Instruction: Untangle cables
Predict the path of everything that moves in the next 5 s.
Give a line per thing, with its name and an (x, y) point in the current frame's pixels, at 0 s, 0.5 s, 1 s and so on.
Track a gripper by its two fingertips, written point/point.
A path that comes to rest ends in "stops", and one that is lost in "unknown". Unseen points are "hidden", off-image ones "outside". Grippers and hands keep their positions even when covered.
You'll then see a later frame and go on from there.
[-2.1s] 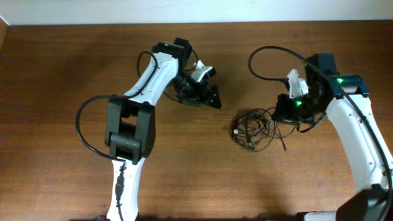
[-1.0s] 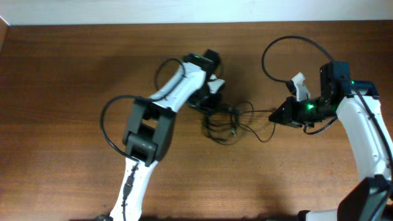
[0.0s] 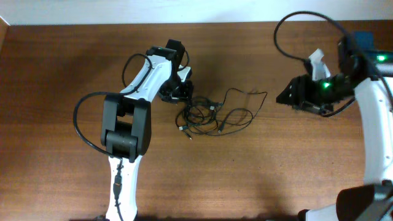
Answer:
long thin black cable: (220, 115) (218, 114) (216, 113) (219, 114) (234, 119) (243, 118) (246, 117) (246, 118) (246, 118) (245, 113) (251, 104)
thick black cable: (209, 115) (208, 115) (206, 114) (208, 115) (218, 116) (224, 117) (225, 117) (226, 118) (227, 117) (222, 112) (210, 102)
short thin black cable: (197, 117) (195, 116) (194, 114) (197, 115) (210, 116) (217, 118) (218, 118) (219, 118) (220, 117) (211, 112) (187, 106)
robot's left gripper: (177, 103)/(191, 104) (185, 104)/(185, 104) (181, 103)/(183, 103) (179, 103)/(186, 103) (172, 102)/(196, 101) (191, 106)/(207, 105) (216, 112)/(227, 121) (212, 118)/(220, 123) (218, 122)/(220, 124) (195, 106)/(195, 106) (140, 101)/(140, 101)
robot's right gripper: (277, 101)/(291, 106) (237, 111)/(252, 115) (250, 106)/(264, 110) (253, 101)/(253, 101) (271, 73)/(271, 73) (288, 79)/(288, 79) (282, 76)/(282, 76) (282, 76)/(282, 76) (282, 76)/(282, 76) (290, 84)/(290, 84) (333, 84)/(333, 85)

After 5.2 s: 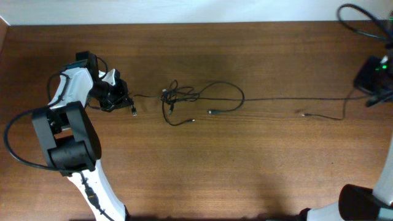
long thin black cable: (253, 100) (274, 113) (270, 126) (273, 126) (281, 127) (286, 126) (280, 122) (274, 118) (278, 110) (284, 103) (284, 97)
thick black cable: (206, 98) (208, 100) (206, 105) (205, 105) (201, 107) (198, 108) (199, 107) (201, 107) (203, 106) (205, 105) (208, 103)
short thin black cable: (177, 103) (182, 109) (184, 114) (182, 113) (177, 113) (174, 114) (174, 118) (175, 121) (177, 120) (181, 117) (182, 114)
robot's left gripper: (133, 105)/(133, 105) (117, 108)/(118, 108) (138, 108)/(157, 101) (178, 111)/(199, 117) (187, 110)/(187, 110) (178, 104)/(178, 104) (172, 111)/(172, 111) (159, 116)/(160, 115) (158, 115)/(159, 115) (157, 114)/(159, 113) (157, 112)/(159, 111)
robot's right gripper: (373, 89)/(374, 90) outside (326, 113)/(357, 129) (258, 114)/(282, 120) (212, 119)/(227, 125) (194, 113)/(199, 120) (220, 94)/(220, 94) (253, 104)/(253, 104) (296, 84)/(296, 84) (264, 73)/(264, 73) (273, 33)/(273, 33)

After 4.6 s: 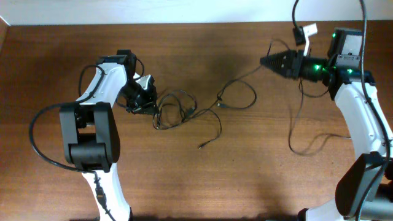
long thin black cable: (286, 101) (283, 96) (291, 103) (302, 112) (313, 122) (322, 121) (334, 119) (342, 118) (343, 117) stops
thick black cable: (206, 104) (209, 102) (212, 103) (215, 104) (218, 105) (219, 106) (219, 105) (220, 105) (219, 105) (216, 106) (215, 107)
short thin black cable: (181, 116) (182, 113) (183, 112) (185, 112) (187, 112) (187, 112) (188, 112) (190, 111) (192, 110) stops
robot's left gripper: (157, 114)/(159, 113) (158, 112)/(158, 112) (171, 115)/(171, 115) (170, 115)/(171, 115) (170, 115)/(171, 115) (169, 115)/(172, 115) (169, 115)/(172, 115) (174, 107)/(176, 107) (180, 110)/(180, 110) (181, 109)/(181, 109) (179, 109)/(184, 109)
robot's right gripper: (262, 59)/(262, 59) (257, 45)/(257, 45) (255, 14)/(255, 14) (318, 86)/(318, 86) (327, 114)/(349, 134) (269, 116)/(277, 117) (302, 127)/(302, 127) (280, 105)/(291, 111) (205, 103)/(226, 110) (191, 97)/(209, 108) (203, 101)/(203, 101)

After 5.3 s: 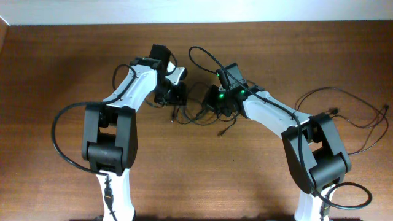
short thin black cable: (193, 110) (196, 106) (200, 110) (202, 110) (206, 111) (210, 111) (211, 111) (211, 112) (214, 110) (211, 108) (206, 109)
robot's left gripper: (184, 104)/(186, 104) (186, 104)/(186, 104) (185, 104)/(186, 104) (184, 104)/(184, 104) (200, 106)/(206, 104) (199, 106)/(206, 102) (209, 102)/(209, 102) (209, 102)/(209, 102) (191, 104)/(199, 103) (201, 106)/(201, 106) (181, 107)/(181, 107)
robot's right gripper: (204, 103)/(204, 103) (203, 73)/(203, 73) (202, 121)/(226, 124) (206, 125)/(230, 128) (190, 120)/(208, 119) (187, 116)/(198, 114) (195, 110)/(209, 108) (203, 114)/(204, 114) (211, 104)/(211, 104) (213, 101)/(213, 101) (231, 116)/(232, 117)

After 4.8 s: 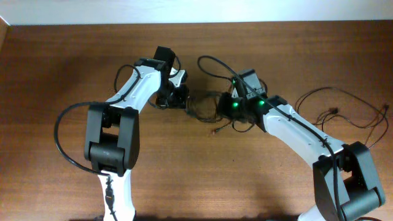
thick black cable: (217, 109) (221, 111) (221, 111) (221, 112) (222, 114) (224, 115) (226, 113) (228, 111) (228, 110) (228, 109) (236, 104)
short thin black cable: (206, 109) (206, 110) (206, 110) (206, 111) (207, 114) (209, 116) (212, 115) (214, 113) (216, 113) (214, 113) (209, 109)
robot's left gripper: (185, 107)/(185, 107) (180, 107)/(181, 107) (169, 108)/(192, 107) (181, 108)/(181, 108) (187, 108)/(187, 108) (181, 108)/(181, 108) (180, 108)/(182, 108) (190, 108)/(196, 108) (198, 105)/(208, 105) (202, 104)/(202, 104) (193, 105)/(193, 105)
robot's right gripper: (218, 107)/(218, 107) (236, 116)/(236, 116) (236, 116)/(236, 116) (236, 117)/(236, 117) (228, 121)/(228, 121) (228, 105)/(228, 105) (244, 101)/(244, 101) (243, 87)/(244, 87) (251, 89)/(251, 89) (244, 86)/(244, 86) (277, 98)/(277, 98)

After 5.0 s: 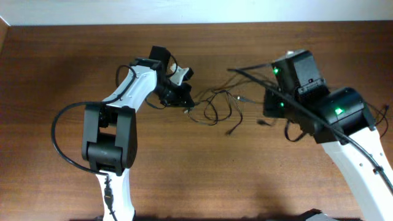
thick black cable: (236, 104) (252, 102) (276, 69) (257, 96) (247, 131) (247, 133) (244, 133) (241, 134) (234, 125) (245, 118) (296, 122)
short thin black cable: (209, 109) (200, 111) (206, 106) (209, 106) (210, 107) (210, 107) (207, 108) (204, 108) stops
robot's left gripper: (193, 105)/(193, 105) (179, 109)/(179, 109) (176, 109)/(176, 109) (164, 111)/(188, 106) (163, 111)/(189, 106) (165, 111)/(191, 106) (166, 111)/(191, 106) (166, 111)/(191, 106) (167, 110)/(190, 107) (175, 109)/(181, 108) (175, 109)/(182, 108)
robot's right gripper: (277, 98)/(277, 98) (353, 119)/(354, 119) (313, 43)/(314, 43) (282, 78)/(282, 78) (274, 128)/(275, 129) (264, 124)/(285, 129) (232, 123)/(250, 124) (226, 121)/(227, 121) (216, 111)/(216, 111) (206, 82)/(206, 82) (283, 93)/(283, 93)

